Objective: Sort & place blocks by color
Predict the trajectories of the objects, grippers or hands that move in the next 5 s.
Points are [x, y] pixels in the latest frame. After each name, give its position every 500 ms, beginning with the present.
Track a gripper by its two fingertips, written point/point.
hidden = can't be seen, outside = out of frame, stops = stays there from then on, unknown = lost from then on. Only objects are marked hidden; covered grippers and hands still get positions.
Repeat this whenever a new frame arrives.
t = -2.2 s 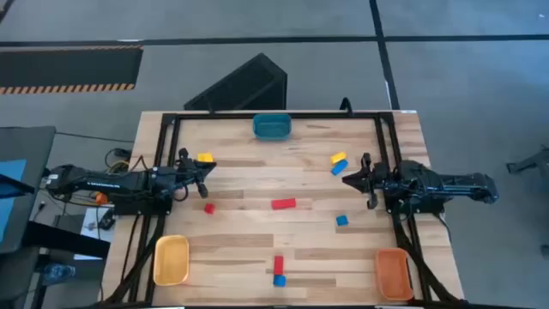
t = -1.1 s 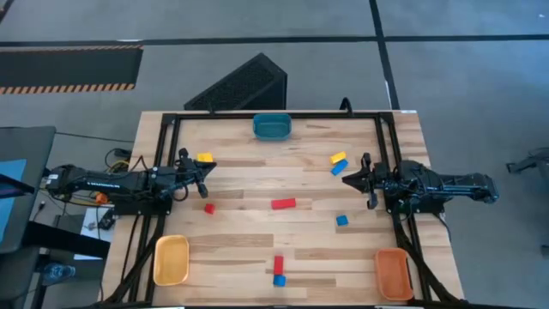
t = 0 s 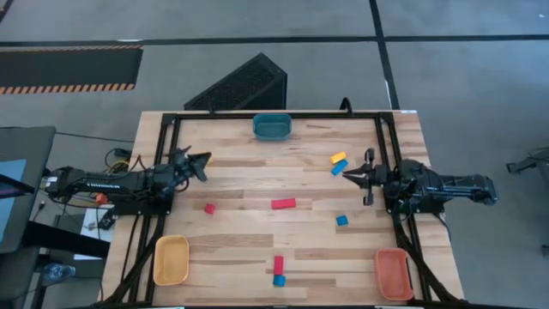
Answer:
robot's left gripper: [211, 153]/[211, 153] [208, 146]/[208, 146] [224, 145]/[224, 145] [245, 157]/[246, 157] [236, 135]/[241, 139] [233, 108]/[239, 111] [225, 95]/[232, 99] [238, 131]/[244, 134] [207, 155]/[215, 155] [200, 154]/[212, 156] [202, 157]/[211, 159]
robot's right gripper: [342, 175]/[342, 172] [342, 167]/[342, 165] [341, 171]/[341, 169] [348, 146]/[350, 144] [345, 145]/[347, 144] [341, 141]/[344, 140] [316, 114]/[317, 112] [308, 128]/[310, 126] [298, 134]/[300, 132] [297, 135]/[302, 129] [299, 139]/[304, 133]

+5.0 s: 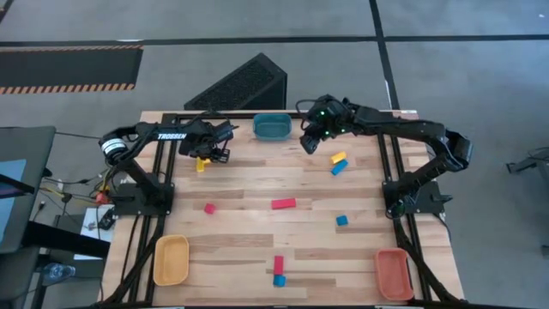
yellow cube: [206, 158] [206, 158] [231, 140] [249, 132] [264, 134] [267, 133] [266, 128] [262, 117] [267, 114] [275, 114] [277, 118]
robot's left gripper: [202, 157]/[211, 159] [207, 157]/[213, 159] [231, 139]/[236, 141] [246, 132]/[249, 135] [264, 131]/[266, 138] [267, 129]/[269, 137] [267, 129]/[269, 137] [262, 113]/[265, 119] [263, 107]/[266, 114] [278, 108]/[282, 113] [276, 119]/[279, 124]
robot's right gripper: [299, 139]/[304, 133] [296, 139]/[301, 133] [287, 127]/[289, 120] [290, 136]/[291, 128] [294, 139]/[296, 136] [271, 136]/[270, 138] [268, 133]/[268, 136] [292, 103]/[292, 102] [297, 109]/[298, 109] [324, 116]/[331, 114] [338, 122]/[348, 118]

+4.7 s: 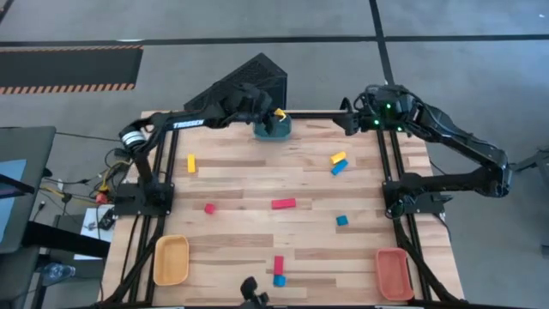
yellow cube: [279, 114] [275, 121] hidden hidden [269, 127] stops
robot's left gripper: [279, 114]/[282, 118] [274, 120]/[278, 124] [267, 121]/[274, 125] [275, 119]/[280, 126] [246, 147]/[251, 155] [210, 165]/[217, 172] [210, 179]/[218, 184] [201, 173]/[209, 177] [194, 163]/[203, 165] [189, 159]/[198, 160] [183, 156]/[192, 158]
robot's right gripper: [332, 120]/[341, 117] [340, 115]/[352, 110] [330, 120]/[342, 115] [333, 162]/[346, 155] [299, 195]/[309, 187] [300, 202]/[310, 194] [312, 210]/[321, 201] [321, 202]/[331, 192] [317, 184]/[329, 176] [314, 164]/[325, 157] [316, 162]/[326, 155]

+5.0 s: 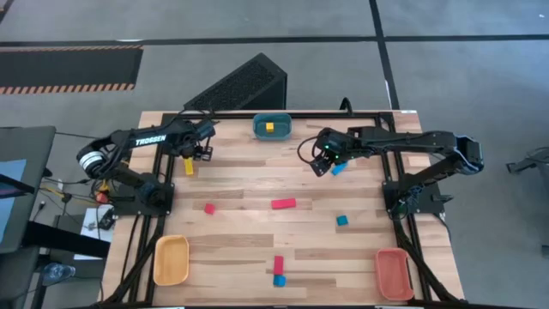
long yellow block: [189, 166] [189, 166] [214, 160] [248, 120] [260, 117] [264, 121] [267, 124] stops
robot's left gripper: [183, 156]/[192, 158] [184, 168]/[193, 169] [212, 160]/[215, 160] [251, 114]/[254, 116] [260, 115]/[263, 118] [262, 115]/[266, 118] [261, 112]/[267, 116] [259, 96]/[265, 101] [255, 102]/[262, 106] [259, 103]/[265, 108] [261, 98]/[268, 103]
robot's right gripper: [316, 162]/[326, 155] [317, 165]/[327, 157] [319, 176]/[328, 167] [327, 163]/[338, 156] [323, 172]/[334, 167] [322, 173]/[334, 169] [326, 153]/[338, 149] [327, 147]/[343, 139] [330, 164]/[347, 154] [334, 159]/[348, 148] [334, 157]/[347, 147]

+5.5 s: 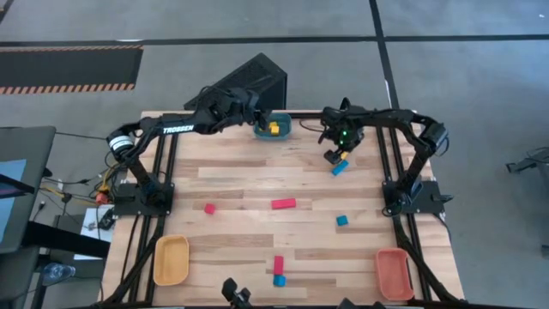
yellow cylinder block: [341, 156] hidden hidden [297, 124] [289, 126] [285, 125] [282, 122] [279, 111] [273, 116] [267, 122] [265, 130]
robot's left gripper: [264, 106]/[271, 110] [264, 107]/[271, 111] [276, 109]/[280, 117] [297, 120]/[299, 131] [296, 118]/[299, 129] [287, 117]/[289, 123] [290, 119]/[291, 125] [289, 112]/[289, 119] [280, 106]/[281, 112] [269, 117]/[273, 123] [265, 109]/[269, 115]
robot's right gripper: [335, 163]/[348, 152] [334, 163]/[344, 154] [310, 144]/[319, 139] [295, 125]/[295, 126] [285, 131]/[285, 133] [284, 128]/[289, 130] [282, 119]/[287, 121] [283, 107]/[284, 110] [300, 109]/[308, 111] [307, 129]/[319, 132] [303, 139]/[315, 136]

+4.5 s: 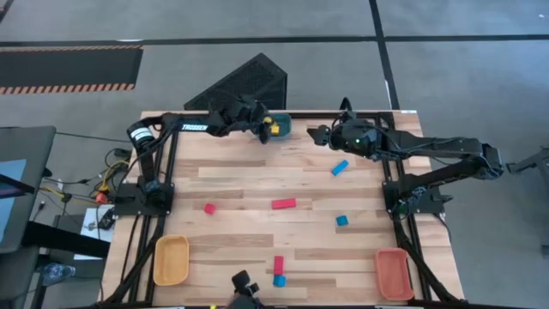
robot's left gripper: [269, 117]/[273, 123] [265, 109]/[269, 115] [252, 118]/[252, 118] [270, 168]/[270, 168] [257, 190]/[257, 190] [236, 205]/[236, 205] [222, 222]/[222, 222] [216, 216]/[216, 216] [220, 195]/[225, 197] [228, 182]/[234, 185] [231, 176]/[236, 179]
robot's right gripper: [307, 129]/[319, 132] [303, 139]/[315, 136] [302, 162]/[311, 150] [320, 194]/[324, 179] [302, 222]/[301, 207] [260, 220]/[263, 212] [269, 225]/[283, 215] [303, 187]/[316, 177] [330, 172]/[336, 158] [342, 173]/[339, 159] [340, 175]/[337, 161]

